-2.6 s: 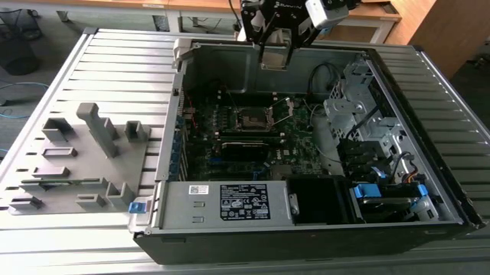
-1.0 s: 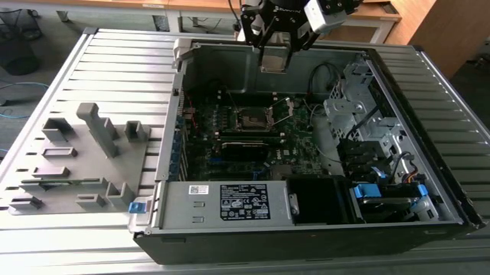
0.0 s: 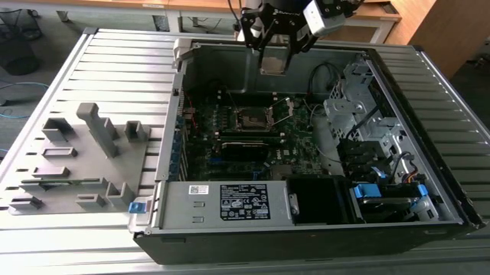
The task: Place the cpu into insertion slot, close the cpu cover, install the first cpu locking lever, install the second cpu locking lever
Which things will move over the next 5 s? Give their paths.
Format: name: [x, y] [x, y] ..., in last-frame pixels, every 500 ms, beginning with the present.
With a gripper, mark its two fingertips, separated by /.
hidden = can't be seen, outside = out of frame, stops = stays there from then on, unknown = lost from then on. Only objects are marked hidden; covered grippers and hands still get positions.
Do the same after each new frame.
square silver CPU: [273, 66] [273, 67] [273, 69] [272, 69] [272, 70] [272, 70] [271, 71] [270, 73] [269, 75] [268, 78] [267, 81]
gripper: [283, 70]/[261, 69] [283, 72]/[261, 71] [282, 73]/[260, 71] [282, 73]/[260, 72] [282, 73]/[260, 72] [282, 74]/[260, 72] [282, 75]/[260, 74] [281, 77]/[259, 76] [280, 79]/[258, 78] [279, 81]/[258, 81] [278, 85]/[257, 84]

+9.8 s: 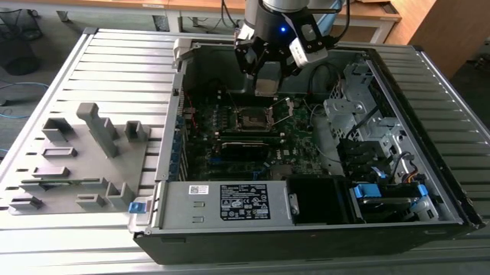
square silver CPU: [266, 88] [266, 90] [266, 91] [266, 93] [266, 93] [265, 95] [265, 97] [264, 98] [264, 99] stops
gripper: [276, 90]/[256, 90] [276, 91]/[256, 91] [276, 94]/[255, 93] [275, 95]/[255, 95] [275, 95]/[255, 95] [275, 97]/[255, 97] [274, 99]/[255, 99] [274, 99]/[254, 99] [274, 100]/[254, 99] [273, 102]/[254, 102] [273, 105]/[253, 104]

